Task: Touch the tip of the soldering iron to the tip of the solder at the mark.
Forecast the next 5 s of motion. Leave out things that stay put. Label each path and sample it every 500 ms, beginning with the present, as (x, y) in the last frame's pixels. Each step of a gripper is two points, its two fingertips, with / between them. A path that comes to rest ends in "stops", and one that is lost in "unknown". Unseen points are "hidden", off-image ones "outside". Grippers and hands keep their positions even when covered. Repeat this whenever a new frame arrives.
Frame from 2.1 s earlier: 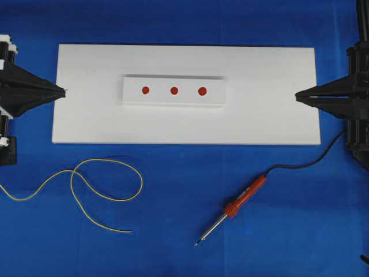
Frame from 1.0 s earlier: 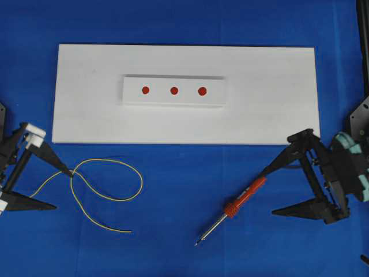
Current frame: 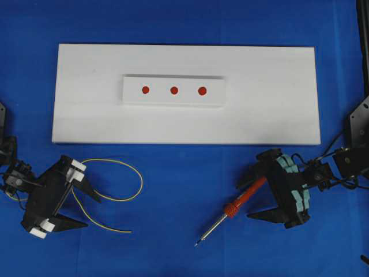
red soldering iron: (234, 207) (227, 205) (229, 201) (238, 173) (233, 98) (228, 77) (221, 77) (221, 77) (220, 78) (218, 80) (210, 84)
yellow solder wire: (82, 190) (81, 190) (82, 190) (82, 176) (81, 143) (79, 132) (80, 132) stops
robot's left gripper: (99, 203)/(83, 230) (94, 217)/(92, 220) (94, 220)/(92, 223) (97, 185)/(96, 189) (107, 111)/(107, 115) (106, 93)/(106, 97) (109, 98)/(109, 101) (117, 102)/(118, 105) (120, 105)/(120, 109) stops
robot's right gripper: (251, 219)/(240, 187) (240, 203)/(238, 198) (240, 203)/(239, 198) (251, 182)/(250, 176) (243, 96)/(243, 91) (237, 84)/(238, 79) (229, 83)/(229, 78) (228, 83)/(229, 78) (229, 84)/(230, 79) (223, 88)/(224, 82) (202, 93)/(202, 88)

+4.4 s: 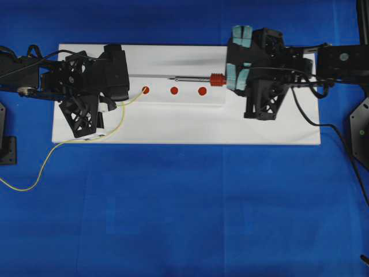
red soldering iron: (219, 80) (211, 83) (203, 86) (195, 89) (195, 89) (195, 89) (195, 89) (195, 89) (194, 87) (198, 81) (219, 78)
yellow solder wire: (82, 134) (82, 134) (82, 134) (82, 134) (82, 134) (82, 134) (82, 134) (81, 132) (77, 131) stops
robot's left gripper: (119, 106)/(120, 109) (118, 106)/(119, 109) (118, 106)/(119, 109) (118, 106)/(119, 109) (118, 108)/(119, 111) (118, 108)/(119, 111) (118, 108)/(119, 111) (118, 105)/(119, 109) (93, 98)/(94, 102) stops
robot's right gripper: (226, 87)/(227, 81) (206, 92)/(206, 88) (198, 94)/(199, 89) (199, 94)/(200, 89) (199, 93)/(200, 88) (199, 93)/(200, 88) (199, 93)/(200, 88) (199, 93)/(200, 88) (199, 93)/(200, 88) (206, 86)/(207, 81) (227, 84)/(228, 79)

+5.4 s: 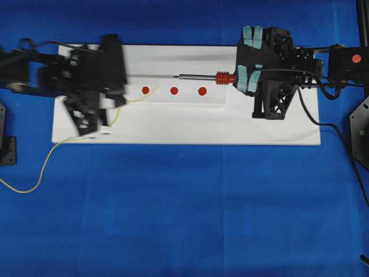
red soldering iron: (224, 78) (228, 79) (228, 84) (226, 91) (224, 92) stops
yellow solder wire: (82, 130) (88, 130) stops
robot's left gripper: (130, 102)/(130, 105) (150, 111)/(150, 115) stops
robot's right gripper: (233, 84)/(234, 79) (238, 85)/(239, 80) (238, 90)/(238, 85) (235, 97)/(236, 92) (230, 99)/(230, 94) stops

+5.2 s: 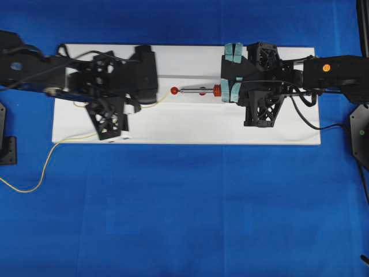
red soldering iron: (221, 91) (220, 90) (226, 88) (255, 82) (264, 80) (267, 82) (269, 84) (268, 86) (257, 92) (251, 93) (250, 93)
yellow solder wire: (87, 130) (82, 130) (77, 130) (77, 130) (85, 129) (98, 128) (101, 127) stops
robot's left gripper: (145, 108)/(145, 112) (108, 101)/(109, 105) (100, 100)/(101, 104) (100, 100)/(100, 104) (132, 101)/(133, 104) (179, 113)/(179, 116) (181, 110)/(181, 113) stops
robot's right gripper: (230, 96)/(230, 91) (228, 96)/(229, 91) (231, 91)/(232, 86) (267, 88)/(268, 83) (273, 87)/(274, 82) (276, 89)/(277, 83) (278, 91)/(279, 86) (277, 92)/(278, 87) (266, 98)/(267, 93) (259, 99)/(260, 94) (259, 99)/(259, 94)

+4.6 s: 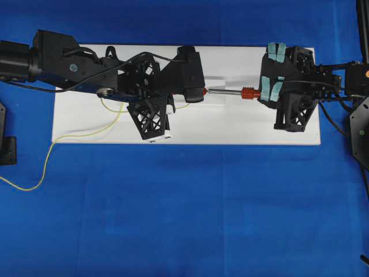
red soldering iron: (250, 93) (250, 93) (250, 93) (250, 93) (250, 93) (250, 93) (249, 91) (259, 96) (269, 101) (268, 120) (252, 159)
yellow solder wire: (101, 127) (101, 127) (101, 127) (101, 128) (101, 127) (95, 126) (88, 126) (85, 130) (82, 134) (81, 144) (81, 162)
robot's left gripper: (180, 109)/(180, 112) (180, 110)/(180, 113) (180, 110)/(180, 114) (180, 110)/(180, 114) (180, 110)/(180, 113) (162, 102)/(162, 105) (146, 99)/(146, 103) (134, 97)/(134, 101) (126, 99)/(126, 102) (92, 162)/(91, 166) (95, 213)/(94, 216)
robot's right gripper: (259, 99)/(260, 94) (259, 99)/(260, 94) (259, 99)/(259, 94) (259, 99)/(260, 94) (259, 99)/(259, 94) (259, 99)/(260, 94) (258, 96)/(259, 91) (286, 85)/(287, 80) (284, 88)/(285, 83) (286, 153)/(285, 147) (264, 196)/(263, 191)

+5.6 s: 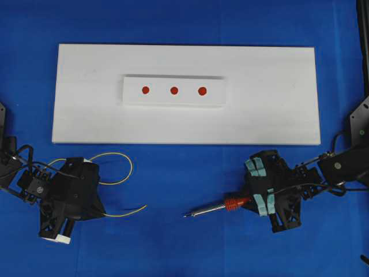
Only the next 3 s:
yellow solder wire: (81, 184) (80, 180) (79, 176) stops
robot's left gripper: (105, 215)/(104, 219) (108, 204)/(98, 236) (97, 187)/(85, 221) (75, 113)/(64, 152) (33, 81)/(28, 120) (37, 91)/(32, 126) (37, 91)/(32, 126)
robot's right gripper: (244, 207)/(243, 202) (245, 224)/(240, 192) (257, 214)/(247, 173) (287, 124)/(287, 77) (322, 112)/(325, 68) (313, 127)/(313, 87) (312, 128)/(312, 87)

